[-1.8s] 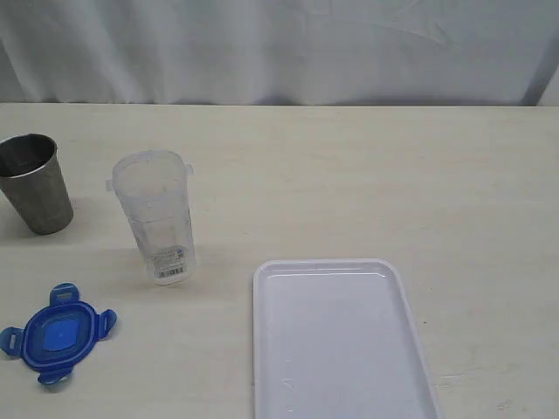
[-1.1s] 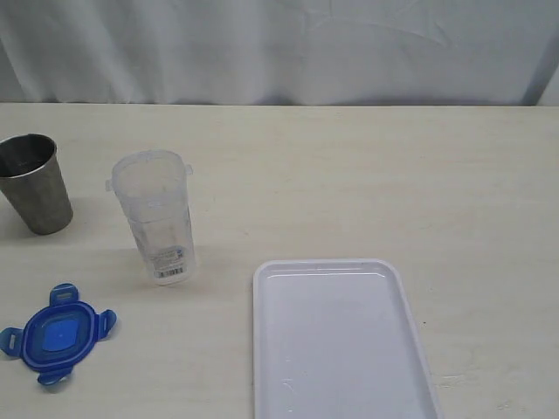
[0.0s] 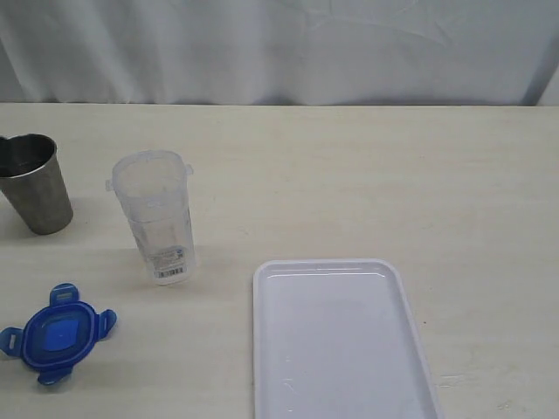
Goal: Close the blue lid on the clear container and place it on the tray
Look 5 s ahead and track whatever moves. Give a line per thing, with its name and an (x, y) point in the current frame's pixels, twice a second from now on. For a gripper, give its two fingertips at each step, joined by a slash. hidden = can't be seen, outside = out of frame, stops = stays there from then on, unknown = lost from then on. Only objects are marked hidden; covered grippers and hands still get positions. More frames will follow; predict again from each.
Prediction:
black gripper: outside outside outside (9, 332)/(31, 351) (13, 332)/(29, 346) (16, 331)/(26, 340) (11, 327)/(33, 340) (2, 213)/(25, 215) (0, 185)/(35, 184) (4, 203)/(59, 214) (6, 196)/(67, 208)

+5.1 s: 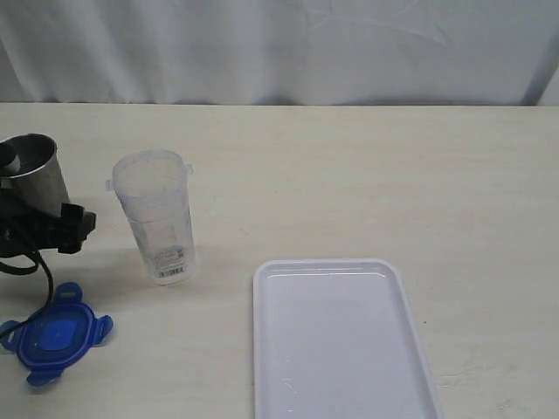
black gripper: (6, 194)/(67, 205) (3, 193)/(59, 203) (0, 189)/(42, 193) (0, 194)/(57, 198) (2, 199)/(66, 203) (5, 195)/(70, 196) (9, 190)/(74, 189) (13, 191)/(71, 189) (17, 192)/(68, 189) (20, 190)/(70, 185) (22, 187)/(74, 180)

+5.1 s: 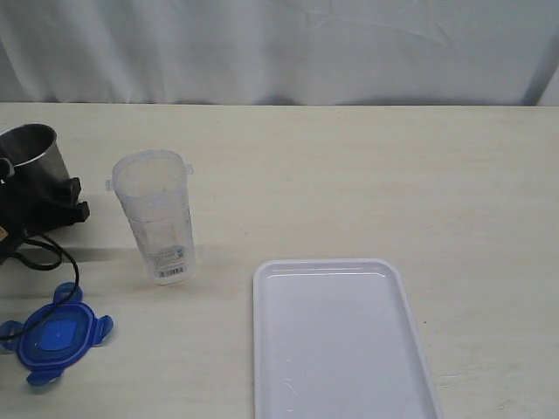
steel cup: (37, 174) (28, 135) (37, 107) (53, 89) (70, 85) (88, 81) (107, 84) (95, 64) (102, 78) (104, 79) (107, 82)
black gripper: (23, 186)/(75, 179) (14, 150)/(69, 145) (24, 128)/(81, 120) (39, 113)/(97, 107) (54, 106)/(115, 110) (70, 99)/(133, 112) (78, 88)/(141, 124) (70, 70)/(134, 101) (76, 79)/(138, 115) (77, 75)/(136, 118) (77, 70)/(135, 122)

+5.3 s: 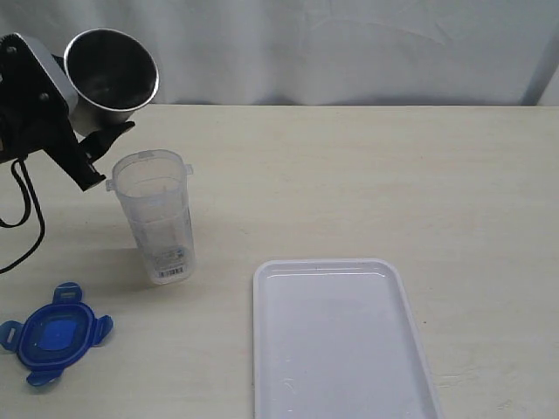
steel cup: (108, 83) (111, 85) (114, 87) (116, 89) (118, 92) (120, 97) (121, 101) (120, 102) (118, 98) (94, 86) (48, 68)
black gripper: (78, 67)/(134, 124) (81, 66)/(132, 126) (83, 64)/(131, 128) (87, 64)/(130, 129) (91, 64)/(128, 131) (94, 66)/(126, 133) (97, 68)/(125, 136) (97, 70)/(123, 137) (92, 69)/(125, 135) (67, 83)/(121, 120) (29, 85)/(91, 94)

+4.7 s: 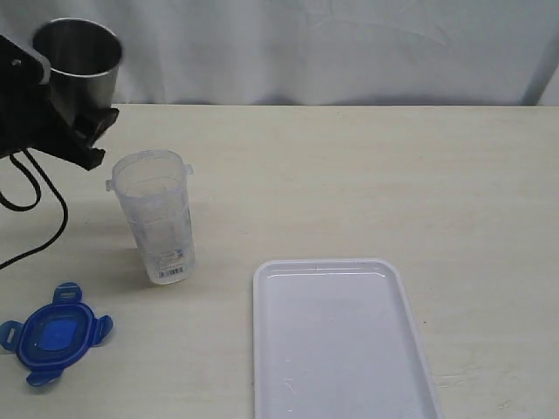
steel cup: (79, 79) (28, 61) (43, 68) (66, 101) (68, 107) (70, 114) stops
black gripper: (52, 92)/(117, 111) (14, 81)/(74, 82) (38, 85)/(84, 83) (61, 113)/(101, 113) (63, 118)/(103, 118) (65, 124)/(105, 124) (63, 128)/(107, 128) (54, 132)/(110, 140) (52, 133)/(109, 141) (38, 138)/(95, 143) (11, 133)/(62, 135)

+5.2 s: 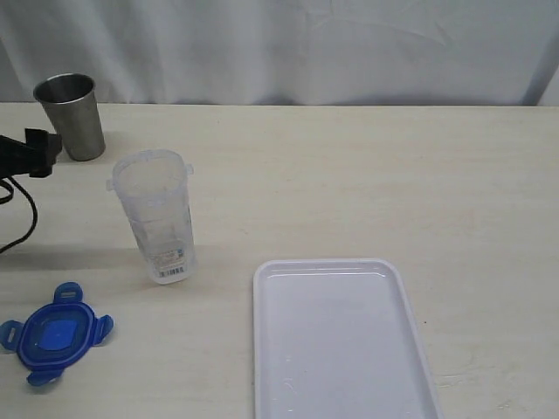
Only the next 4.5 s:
black gripper: (0, 131)/(49, 132) outside outside outside (0, 326)/(34, 325) (4, 330)/(41, 328) (3, 338)/(19, 339) (9, 337)/(22, 337) (16, 335)/(26, 333) (20, 332)/(30, 330)

